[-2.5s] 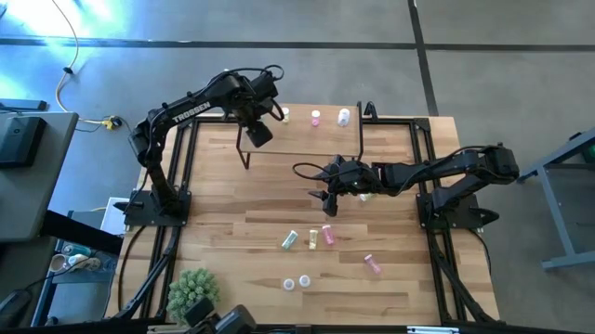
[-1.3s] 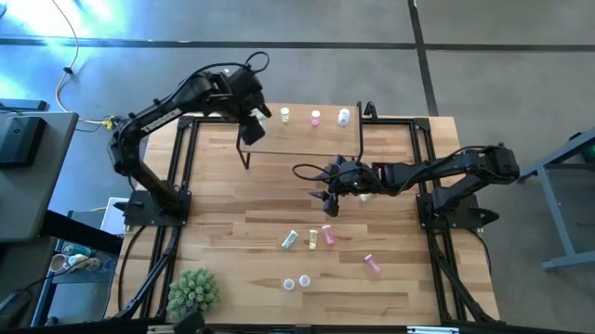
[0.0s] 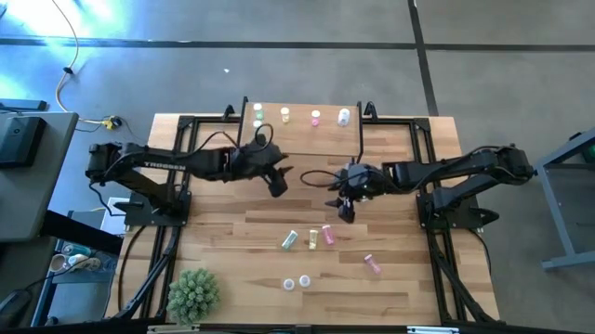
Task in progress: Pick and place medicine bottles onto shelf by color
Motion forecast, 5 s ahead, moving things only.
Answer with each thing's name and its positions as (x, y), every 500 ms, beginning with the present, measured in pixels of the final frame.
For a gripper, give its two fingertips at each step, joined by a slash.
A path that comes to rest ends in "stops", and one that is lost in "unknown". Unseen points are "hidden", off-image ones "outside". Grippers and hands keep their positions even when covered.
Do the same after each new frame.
yellow medicine bottle: (367, 194) hidden hidden hidden hidden hidden hidden (332, 208) (317, 200) (310, 195) (308, 193)
robot's left gripper: (288, 157)/(292, 166) (293, 188)/(295, 199) (294, 198)/(295, 209) (294, 197)/(295, 209) (294, 198)/(295, 209) (294, 198)/(295, 209) (294, 198)/(295, 209) (294, 198)/(295, 209) (299, 189)/(300, 204) (304, 186)/(305, 202) (307, 182)/(309, 198)
robot's right gripper: (326, 204)/(328, 191) (359, 208)/(363, 195) (371, 202)/(369, 189) (372, 200)/(370, 187) (372, 200)/(370, 188) (372, 199)/(371, 193) (368, 202)/(368, 198) (341, 213)/(341, 208) (315, 205)/(315, 199) (310, 202)/(310, 196) (307, 199)/(307, 193)

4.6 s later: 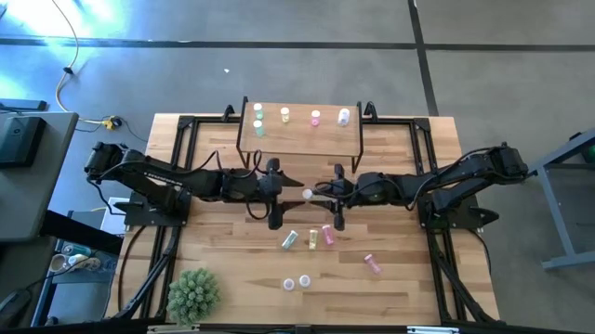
yellow medicine bottle: (309, 195) (308, 193) (308, 192) (307, 193) (307, 193) (306, 191) (303, 175) (295, 150) (284, 130) stops
robot's left gripper: (304, 186)/(306, 202) (307, 182)/(309, 198) (309, 187)/(309, 200) (309, 188)/(309, 197) (309, 189)/(309, 197) (308, 189)/(309, 196) (306, 174)/(308, 182) (289, 135)/(294, 140) (282, 124)/(287, 128) stops
robot's right gripper: (309, 202)/(310, 196) (307, 198)/(307, 192) (307, 198)/(307, 192) (307, 198)/(307, 192) (307, 198)/(307, 191) (307, 197)/(309, 182) (317, 189)/(320, 174) (327, 186)/(330, 170) stops

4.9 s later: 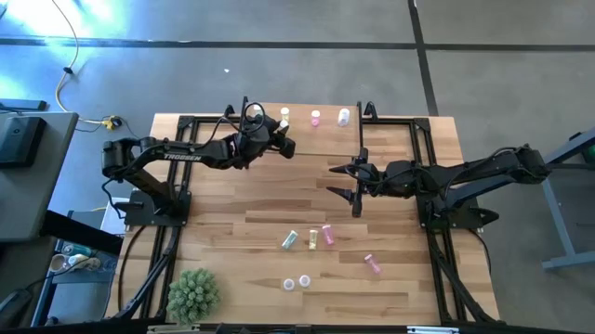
pink medicine bottle: (373, 264) (373, 264) (373, 264) (373, 264) (373, 264) (373, 264) (373, 264) hidden hidden (373, 264) (353, 250)
robot's left gripper: (282, 124)/(287, 127) (281, 124)/(287, 127) (281, 122)/(290, 127) (278, 114)/(287, 120) (285, 134)/(289, 144) (289, 168)/(291, 179) (289, 176)/(292, 187) (293, 182)/(296, 192) (293, 182)/(296, 193) (295, 186)/(297, 197) (297, 188)/(298, 199)
robot's right gripper: (327, 187)/(329, 171) (327, 187)/(329, 171) (327, 187)/(329, 171) (327, 188)/(330, 172) (333, 194)/(337, 181) (350, 211)/(356, 201) (367, 241)/(374, 233) (369, 265)/(377, 256) (370, 271)/(379, 263) (373, 268)/(377, 264) (354, 259)/(357, 255)

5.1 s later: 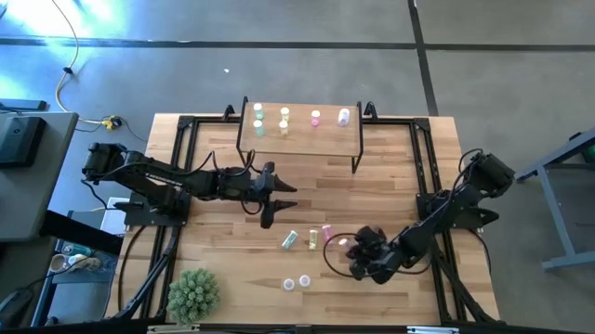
pink medicine bottle: (349, 247) (330, 227) (312, 208) (311, 204) stops
robot's left gripper: (297, 191)/(297, 203) (297, 201)/(296, 212) (301, 195)/(299, 208) (308, 194)/(307, 207) (314, 198)/(312, 210) (314, 199)/(313, 208) stops
robot's right gripper: (346, 255)/(349, 251) (320, 238)/(321, 232) (310, 214)/(312, 208) (308, 209)/(309, 202) (308, 207)/(309, 201) (307, 206)/(309, 199) (307, 205)/(309, 199) (308, 209)/(311, 194) (322, 204)/(325, 188) (327, 175)/(330, 158) (313, 198)/(313, 181)

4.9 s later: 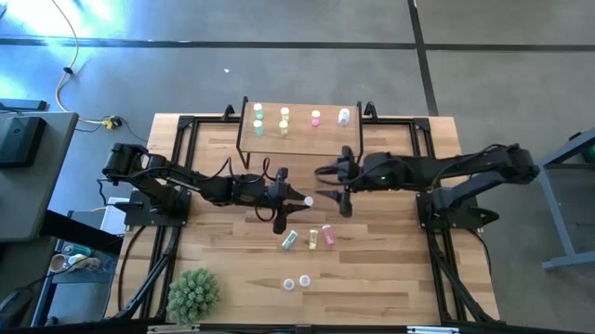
pink medicine bottle: (308, 201) (308, 201) (308, 200) (308, 199) (309, 197) (312, 195) (314, 192) (316, 179) (316, 158) (317, 138) (316, 133)
robot's left gripper: (309, 201)/(309, 206) (309, 200)/(309, 205) (310, 195)/(310, 201) (311, 195)/(311, 201) (311, 195)/(311, 201) (310, 193)/(311, 202) (306, 189)/(308, 204) (296, 184)/(297, 199) (291, 189)/(291, 203) stops
robot's right gripper: (316, 191)/(317, 175) (308, 205)/(308, 190) (307, 205)/(307, 190) (307, 202)/(307, 192) (307, 201)/(307, 194) (307, 201)/(307, 194) (309, 199)/(309, 192) (306, 177)/(308, 170) (313, 132)/(316, 126) stops

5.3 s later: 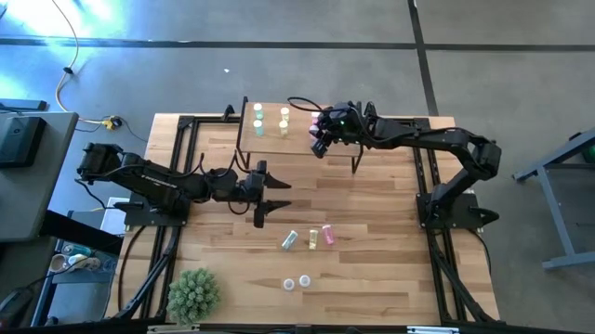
robot's left gripper: (291, 188)/(292, 202) (292, 188)/(292, 202) (291, 188)/(291, 203) (291, 192)/(291, 206) (290, 200)/(288, 214) (287, 216)/(284, 231) stops
robot's right gripper: (311, 133)/(314, 128) (312, 137)/(317, 130) (310, 132)/(316, 124) (323, 143)/(329, 134) (334, 192)/(336, 182) (330, 229)/(330, 218) (325, 245)/(323, 232) (321, 247)/(317, 228) (321, 282)/(314, 264) (317, 290)/(310, 273) (309, 290)/(304, 273)

